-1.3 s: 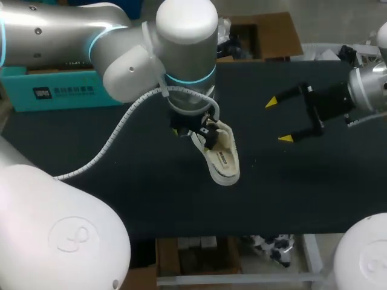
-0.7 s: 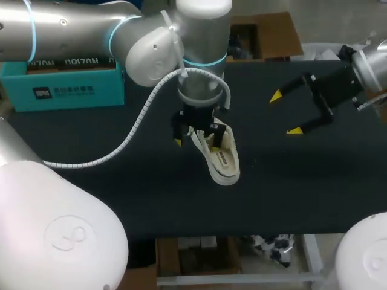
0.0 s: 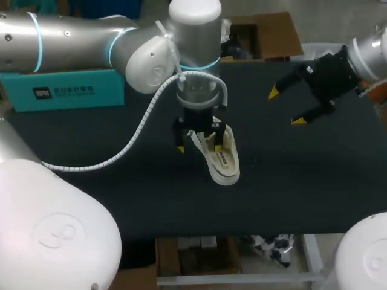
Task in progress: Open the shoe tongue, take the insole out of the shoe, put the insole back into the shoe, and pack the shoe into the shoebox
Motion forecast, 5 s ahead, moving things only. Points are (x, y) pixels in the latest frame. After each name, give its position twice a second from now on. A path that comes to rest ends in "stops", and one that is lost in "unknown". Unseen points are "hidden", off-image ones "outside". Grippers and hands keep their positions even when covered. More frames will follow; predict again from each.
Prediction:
cream and black sneaker: (213, 143) (213, 143) (212, 141) (201, 128) (190, 114) (171, 93) (135, 59) (100, 25) (77, 34) (77, 50) (71, 50)
robot's left gripper: (199, 146) (199, 143) (202, 139) (194, 125) (181, 105) (167, 76) (129, 30) (91, 6) (66, 16) (61, 34) (58, 32)
robot's right gripper: (286, 109) (286, 104) (291, 108) (295, 106) (295, 108) (299, 100) (299, 104) (292, 106) (289, 105) (290, 115) (286, 112)

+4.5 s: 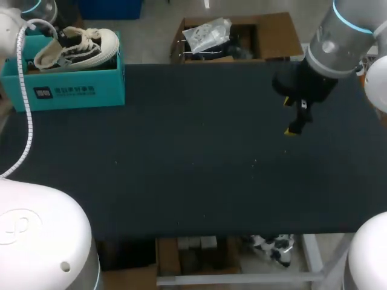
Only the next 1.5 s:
cream and black sneaker: (77, 50) (71, 50) (68, 58) (68, 69)
robot's left gripper: (61, 34) (58, 32) (56, 43) (59, 55)

